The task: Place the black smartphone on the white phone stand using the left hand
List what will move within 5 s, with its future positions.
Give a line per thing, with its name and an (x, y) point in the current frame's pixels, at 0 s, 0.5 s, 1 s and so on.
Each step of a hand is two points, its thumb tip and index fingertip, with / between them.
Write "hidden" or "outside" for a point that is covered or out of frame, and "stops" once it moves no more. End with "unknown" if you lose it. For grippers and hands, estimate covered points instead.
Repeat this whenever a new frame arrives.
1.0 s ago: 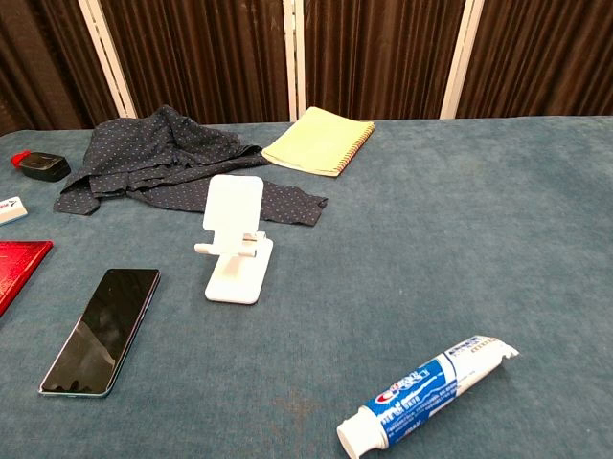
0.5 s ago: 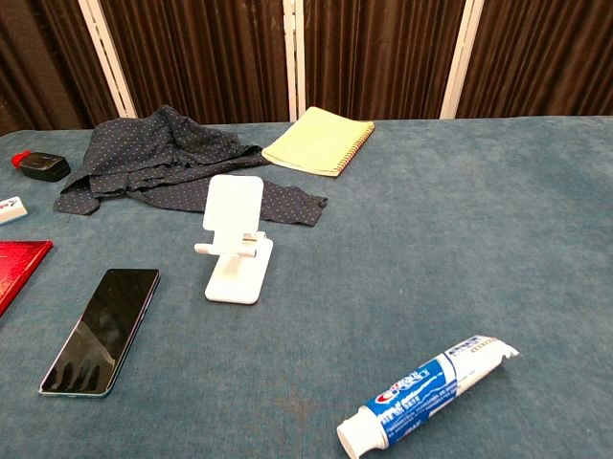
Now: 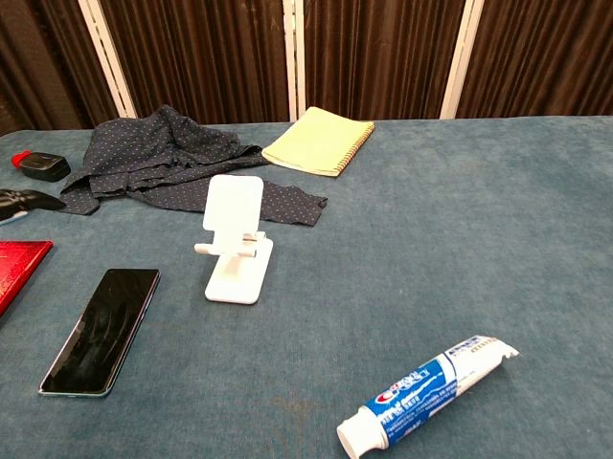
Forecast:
black smartphone: (102, 331) (102, 331) (114, 330) (130, 328) (130, 328) (130, 328) (130, 328) (123, 333) (118, 329) (129, 245) (182, 161)
left five-fingered robot hand: (0, 306)/(65, 206) (38, 368)/(115, 255) (66, 377)/(143, 264) (83, 372)/(172, 269) (55, 366)/(175, 289) (64, 357)/(180, 301) (79, 354)/(185, 308) (86, 354)/(181, 319) (86, 349)/(167, 316) (99, 265)/(170, 238) (147, 175)/(219, 172)

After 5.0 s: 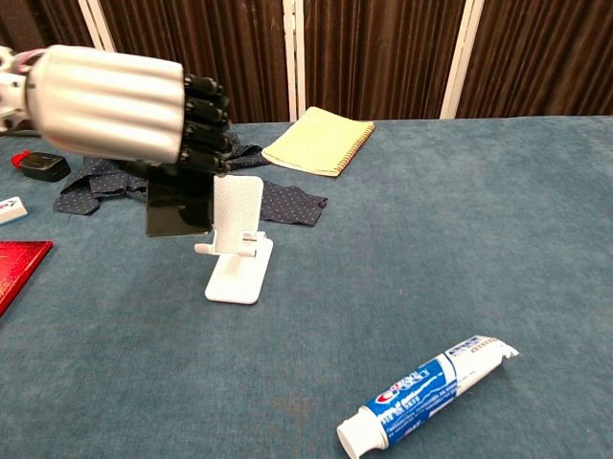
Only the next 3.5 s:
black smartphone: (182, 161) (221, 157) (227, 168) (229, 176) (231, 181) (232, 181) stops
left five-fingered robot hand: (147, 175)/(219, 172) (187, 170)/(258, 176) (194, 181)/(267, 189) (196, 187)/(268, 197) (197, 190)/(278, 202) (192, 177)/(306, 190) (147, 145)/(251, 134) (0, 143)/(48, 119)

